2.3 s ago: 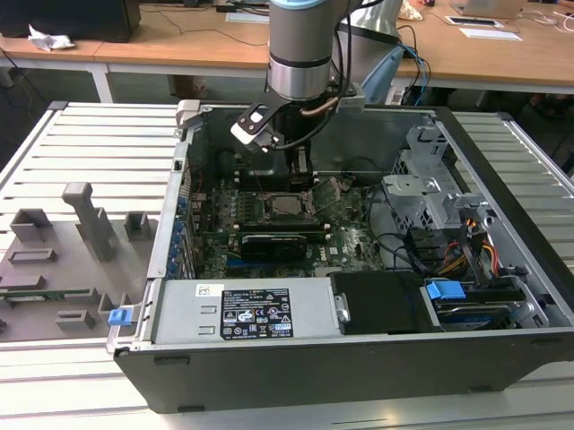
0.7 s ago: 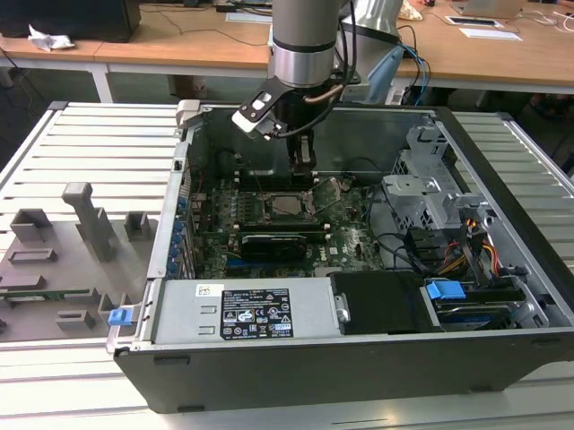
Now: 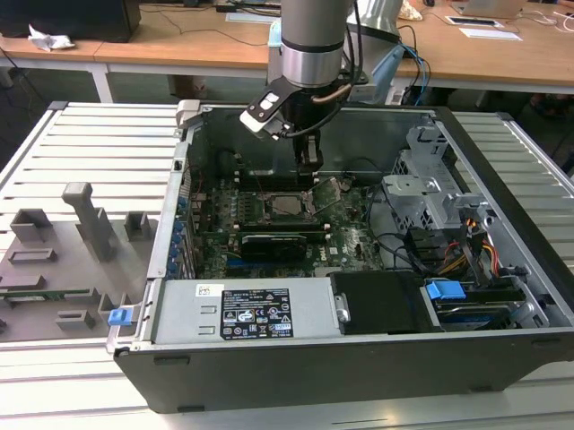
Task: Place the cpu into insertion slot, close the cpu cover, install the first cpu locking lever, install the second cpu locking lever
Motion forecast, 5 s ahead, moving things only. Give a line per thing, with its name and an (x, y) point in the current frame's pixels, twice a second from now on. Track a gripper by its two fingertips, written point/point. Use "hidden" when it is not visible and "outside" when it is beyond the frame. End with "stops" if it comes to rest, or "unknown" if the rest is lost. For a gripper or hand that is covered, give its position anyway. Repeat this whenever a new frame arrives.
gripper: (302, 184)/(302, 184) (307, 184)/(307, 184) (310, 184)/(310, 184) (321, 184)/(321, 184) (324, 184)/(324, 184) (329, 184)/(329, 184) (333, 184)/(332, 184) (337, 184)/(337, 184) (340, 184)/(340, 184) (343, 184)/(343, 184) (348, 184)/(348, 184)

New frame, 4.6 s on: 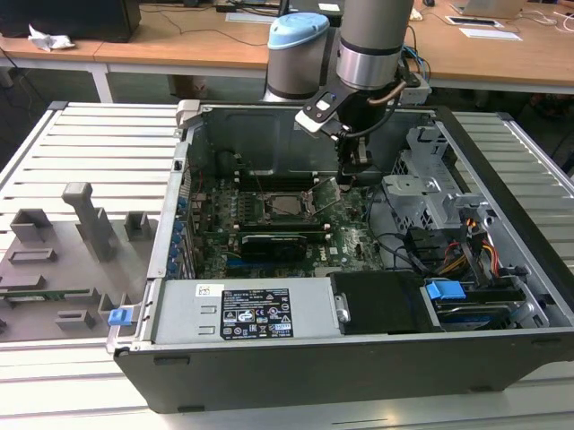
gripper: (344, 184)/(344, 184) (349, 184)/(349, 184) (352, 184)/(352, 184) (355, 184)/(355, 184) (358, 184)/(358, 184) (361, 184)/(361, 184) (365, 184)/(365, 184) (367, 184)/(367, 184) (370, 184)/(370, 184) (372, 184)/(372, 184) (375, 184)/(375, 184)

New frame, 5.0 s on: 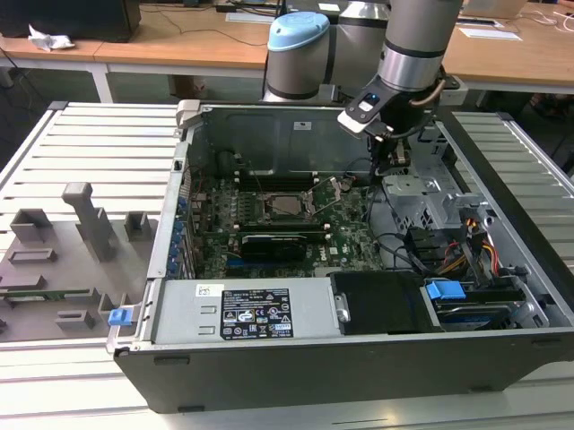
metal CPU socket cover: (324, 195) (324, 196) (325, 196) (326, 196) (326, 196) (326, 196) (326, 196) (324, 195) (321, 194) (313, 192) (298, 200)
gripper: (375, 184)/(375, 184) (378, 184)/(378, 184) (380, 184)/(380, 184) (377, 184)/(376, 184) (370, 184)/(370, 184) (363, 186)/(363, 186) (359, 189)/(358, 189) (350, 189)/(350, 189) (339, 189)/(339, 189) (328, 189)/(328, 189) (317, 190)/(317, 190)

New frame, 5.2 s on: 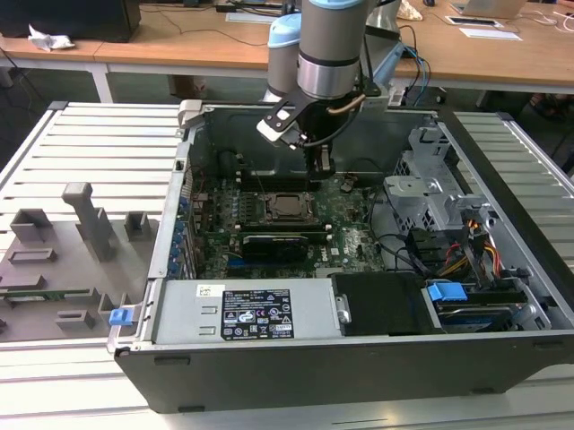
gripper: (314, 190)/(314, 190) (308, 192)/(307, 192) (302, 193)/(302, 193) (296, 193)/(296, 193) (293, 193)/(293, 193) (292, 193)/(292, 193) (292, 190)/(292, 190) (293, 182)/(293, 182) (294, 170)/(294, 169) stops

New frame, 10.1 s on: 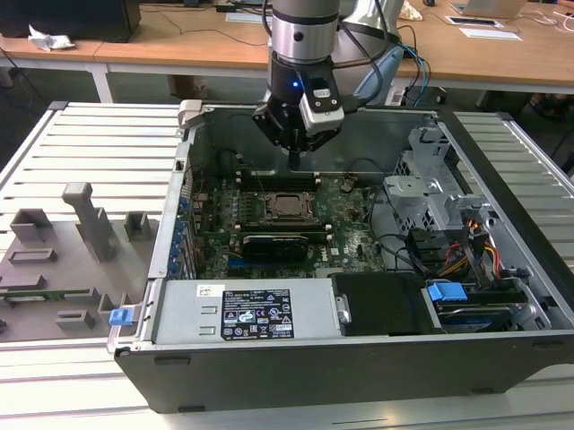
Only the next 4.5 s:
gripper: (294, 169)/(294, 169) (294, 169)/(293, 169) (293, 169)/(292, 169) (287, 168)/(286, 168) (276, 169)/(276, 169) (274, 171)/(274, 171) (269, 173)/(269, 173) (262, 173)/(261, 173) (257, 174)/(257, 174) (252, 175)/(252, 175)

